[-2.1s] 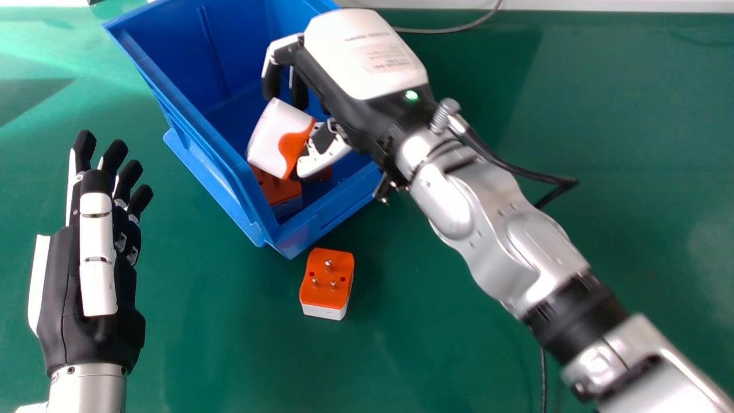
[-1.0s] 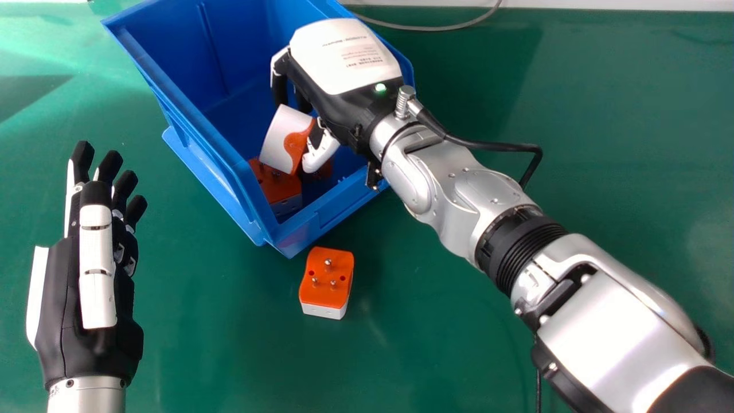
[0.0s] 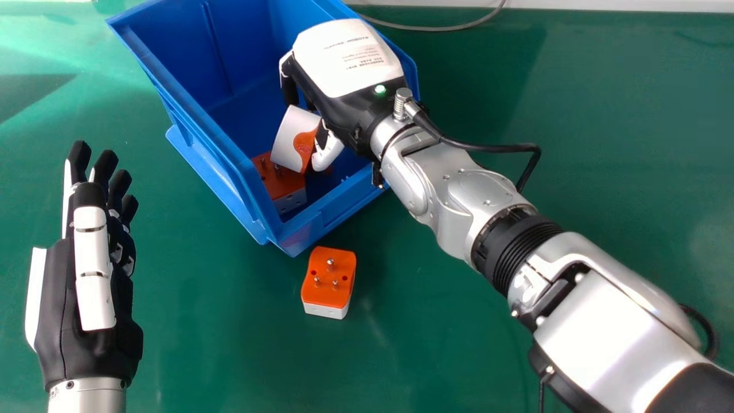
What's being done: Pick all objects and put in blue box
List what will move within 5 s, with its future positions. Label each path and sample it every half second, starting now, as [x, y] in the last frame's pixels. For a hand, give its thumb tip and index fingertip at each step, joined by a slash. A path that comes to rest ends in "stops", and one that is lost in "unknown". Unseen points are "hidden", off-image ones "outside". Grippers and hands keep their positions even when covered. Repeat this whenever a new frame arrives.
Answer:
white and orange plug adapter: [296, 139] [290, 137] [288, 142] [303, 165] [318, 171] [319, 172] stops
white and orange plug adapter: hidden hidden [316, 150] [314, 138] [312, 128] [312, 130] stops
left robot hand: [91, 186]/[80, 145] [92, 183]/[81, 141] [94, 182]/[81, 139] [99, 184]/[85, 143] [112, 185]/[96, 144] [125, 187]/[108, 144] [127, 194]/[111, 150] [126, 200]/[108, 157] [126, 200]/[107, 157] [129, 197]/[107, 155] [132, 195]/[109, 153]
right robot hand: [312, 170]/[290, 106] [286, 163]/[273, 58] [264, 152]/[256, 15] [266, 135]/[256, 0] [281, 145]/[271, 0] [298, 206]/[290, 39] [329, 305]/[338, 133] [329, 368]/[344, 215] [326, 366]/[352, 242] [323, 339]/[353, 231] [318, 333]/[346, 228]

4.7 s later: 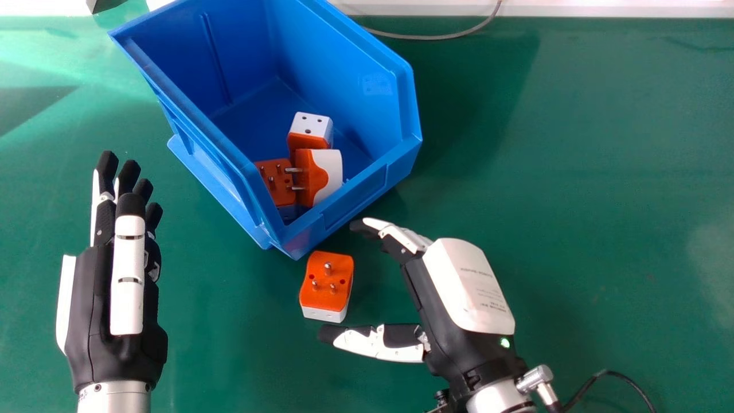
white and orange plug adapter: [326, 286] [326, 286] [326, 285] [327, 283] [328, 283] [329, 282] [331, 276] [331, 272] [332, 271] [336, 269] [339, 272]
left robot hand: [131, 196]/[108, 154] [132, 195]/[109, 152] [131, 194]/[109, 150] [126, 188]/[105, 143] [125, 187]/[104, 143] [123, 187]/[103, 142] [120, 186]/[102, 142] [117, 184]/[100, 140] [114, 181]/[95, 137] stops
right robot hand: [321, 333]/[351, 226] [317, 331]/[344, 228] [319, 324]/[345, 224] [320, 318]/[346, 224] [323, 328]/[348, 229] [325, 333]/[349, 234] [323, 321]/[344, 232] [321, 311]/[339, 231] [322, 310]/[339, 231] [327, 309]/[337, 231] [331, 312]/[344, 234]

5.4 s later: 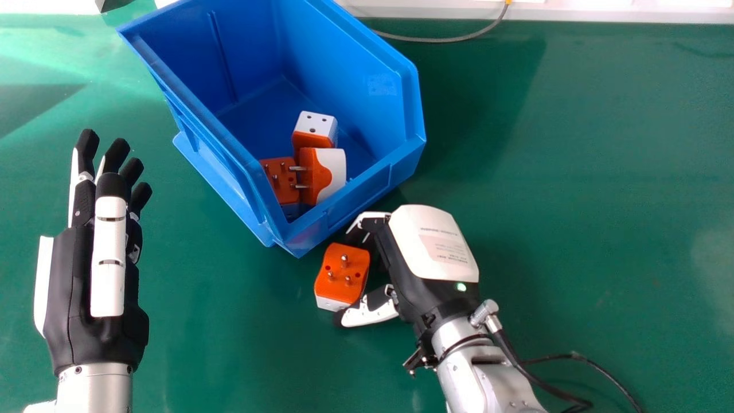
white and orange plug adapter: [342, 276] [360, 299] [386, 320] [388, 297] [377, 264] [349, 208] [314, 153] [292, 116] [289, 117] [290, 131] [295, 139]
left robot hand: [111, 176]/[89, 132] [114, 177]/[91, 133] [113, 179]/[92, 136] [114, 179]/[94, 137] [118, 180]/[100, 137] [123, 181]/[105, 137] [123, 181]/[105, 137] [127, 183]/[110, 137] [130, 183]/[117, 135] [130, 182]/[116, 135] [125, 183]/[107, 138]
right robot hand: [336, 318]/[347, 239] [354, 343]/[364, 263] [381, 367]/[389, 282] [383, 347]/[392, 254] [371, 319]/[377, 218] [343, 265]/[349, 159] [311, 208]/[314, 105] [290, 166]/[294, 73] [290, 162]/[293, 79] [293, 172]/[294, 95] [299, 179]/[298, 103]

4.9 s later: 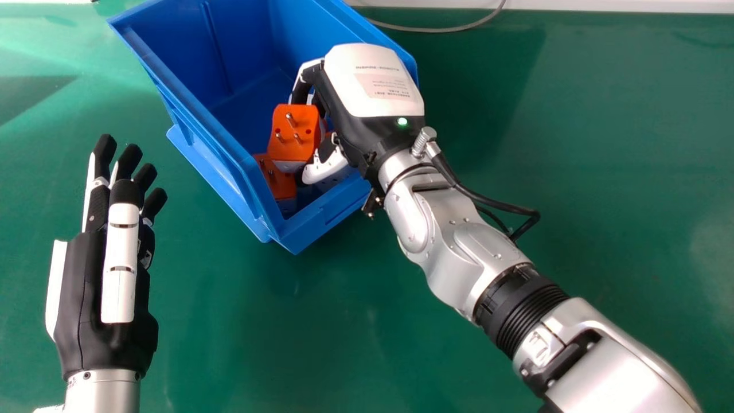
white and orange plug adapter: [295, 138] [297, 143] [294, 142] [275, 128] [278, 132] [277, 135] stops
white and orange plug adapter: hidden [311, 126] [309, 115] stops
left robot hand: [126, 184]/[108, 138] [120, 182]/[102, 138] [120, 181]/[103, 135] [118, 174]/[103, 131] [123, 171]/[107, 128] [120, 169]/[100, 126] [120, 169]/[97, 127] [130, 171]/[105, 129] [135, 174]/[112, 134] [142, 176]/[118, 138] [149, 178]/[122, 139]
right robot hand: [298, 178]/[297, 102] [304, 184]/[299, 109] [290, 178]/[284, 64] [265, 168]/[271, 8] [295, 174]/[273, 15] [352, 188]/[342, 44] [422, 187]/[454, 70] [489, 165]/[532, 80] [560, 152]/[567, 102] [589, 145]/[583, 105] [604, 141]/[592, 104]

